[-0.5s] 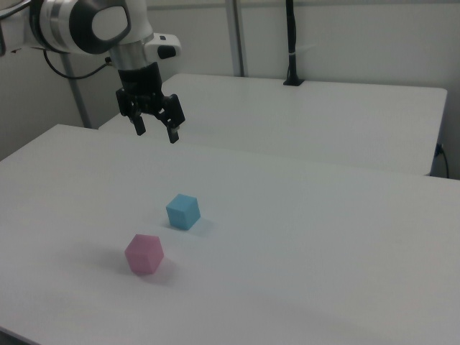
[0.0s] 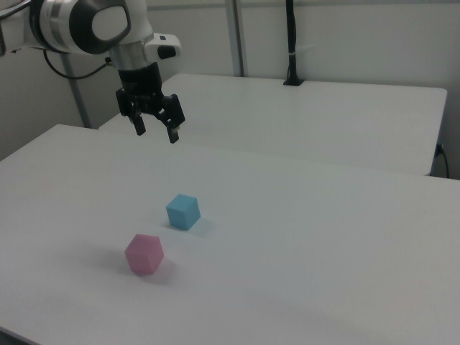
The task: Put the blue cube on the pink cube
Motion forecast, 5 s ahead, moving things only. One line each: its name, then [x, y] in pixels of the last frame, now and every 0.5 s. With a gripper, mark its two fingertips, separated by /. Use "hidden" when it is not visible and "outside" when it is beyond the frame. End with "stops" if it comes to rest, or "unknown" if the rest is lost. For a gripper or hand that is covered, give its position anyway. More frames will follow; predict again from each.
blue cube: [183, 211] [183, 211] [183, 211] [183, 211] [183, 211] [183, 211] [183, 211] [183, 211] [183, 211] [186, 197] [190, 181]
gripper: [175, 141]/[144, 134] [175, 142]/[144, 135] [188, 149]/[158, 142] [180, 170]/[151, 165] [185, 187]/[157, 182] [184, 203]/[157, 198] [186, 206]/[159, 201] [192, 208]/[165, 203] [193, 211]/[167, 206] [191, 215]/[174, 213] [199, 187]/[182, 184]

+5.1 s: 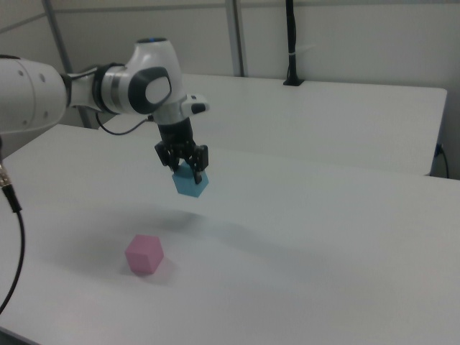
blue cube: [190, 179] [166, 194] [142, 210] [127, 222] [130, 227] [131, 229] stops
gripper: [199, 183]/[182, 180] [168, 184]/[149, 181] [143, 212]/[122, 208] [137, 227]/[117, 224] [139, 230]/[119, 227] [142, 230]/[122, 227] [149, 228]/[117, 223] [157, 210]/[125, 205] [168, 180]/[135, 174] [184, 156]/[151, 150] [197, 149]/[164, 142]

